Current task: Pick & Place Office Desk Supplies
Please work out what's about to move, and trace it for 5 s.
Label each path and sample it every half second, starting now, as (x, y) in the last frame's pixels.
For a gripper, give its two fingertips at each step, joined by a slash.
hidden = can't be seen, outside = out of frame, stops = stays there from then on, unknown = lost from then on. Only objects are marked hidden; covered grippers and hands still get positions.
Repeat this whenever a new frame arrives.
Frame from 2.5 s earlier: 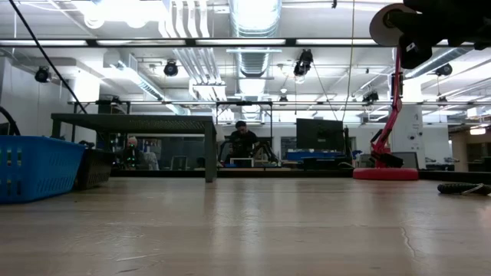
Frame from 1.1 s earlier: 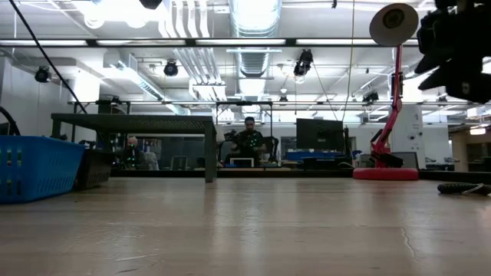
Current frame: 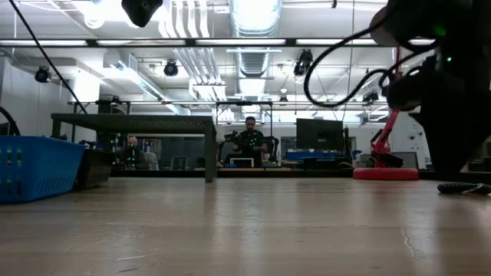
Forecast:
black coiled keychain with metal ring: (465, 189) (463, 189) (462, 189) (447, 185) (343, 119) (255, 60) (154, 128) (112, 153) (93, 164) (94, 167) (104, 172)
robot's right gripper: (443, 174)/(454, 175) (446, 194)/(457, 193) (449, 197)/(454, 197) (436, 189)/(437, 190) (334, 110)/(335, 112) (247, 37)/(247, 40) (138, 93)/(139, 96) (76, 139)/(78, 142) (73, 134)/(83, 150) (69, 139)/(91, 169) (81, 170)/(105, 201)

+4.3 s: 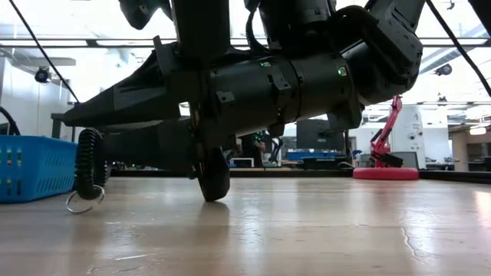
black coiled keychain with metal ring: (91, 166) (100, 170) (111, 175) (122, 178) (127, 182) (133, 192) (138, 201) stops
robot's right gripper: (69, 130)/(86, 156) (76, 161)/(99, 191) (90, 190)/(116, 222) (108, 227)/(138, 260) (124, 234)/(156, 269) (199, 220)/(224, 237) (204, 58)/(215, 81) outside outside (411, 18)/(396, 33) (414, 21)/(402, 35)

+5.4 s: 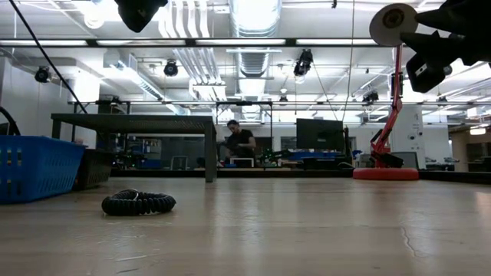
black coiled keychain with metal ring: (139, 203) (139, 203) (139, 203) (139, 203) (139, 203) (139, 203) (140, 203) (149, 203) (166, 186) (130, 113) (38, 66)
robot's left gripper: (165, 3)/outside outside outside (141, 110)/(134, 89) (177, 148)/(176, 137) (165, 163)/(160, 158) (159, 195)/(153, 195) (158, 204)/(154, 206) (162, 203)/(162, 203) (142, 119)/(141, 119) (18, 64)/(18, 62)

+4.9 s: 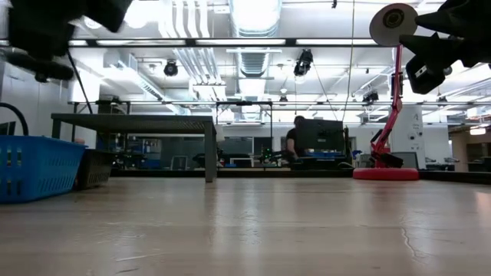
robot's left gripper: (47, 76)/(48, 75) outside outside outside outside outside outside outside outside outside outside

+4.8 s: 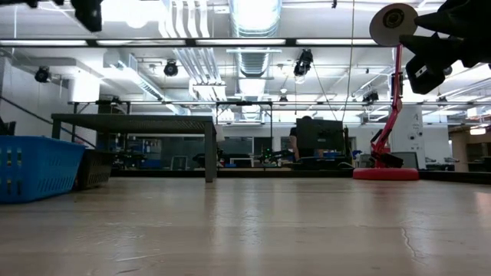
black plastic basket: (68, 168) (68, 168) (68, 168) (68, 168) (68, 168) (68, 168) (68, 168) (68, 168) (64, 162) (57, 153) (61, 160)
robot's left gripper: outside (108, 5)/outside (101, 68)/(100, 53) (72, 115)/(73, 111) (75, 137)/(78, 133) (74, 154)/(76, 154) (76, 144)/(76, 142) (70, 152)/(70, 152) (68, 153)/(67, 152) (58, 164)/(56, 163) (67, 155)/(65, 154)

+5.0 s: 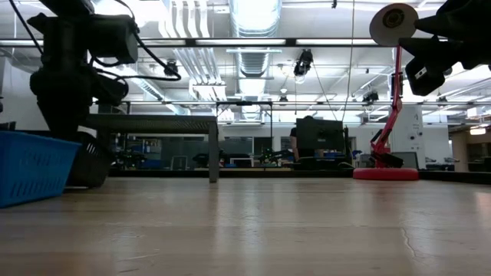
black plastic basket: (61, 160) (63, 168) (63, 169) (63, 169) (75, 169) (100, 129) (125, 89) (130, 62) (126, 69) (139, 79) (159, 87)
robot's left gripper: (67, 155)/(65, 154) (80, 146)/(79, 146) (72, 160)/(71, 160) (68, 163)/(68, 163) (69, 163)/(69, 163) (78, 140)/(78, 139) (107, 97)/(108, 96) (120, 60)/(121, 60) (111, 65)/(113, 65) (97, 78)/(99, 78) (141, 88)/(143, 88)

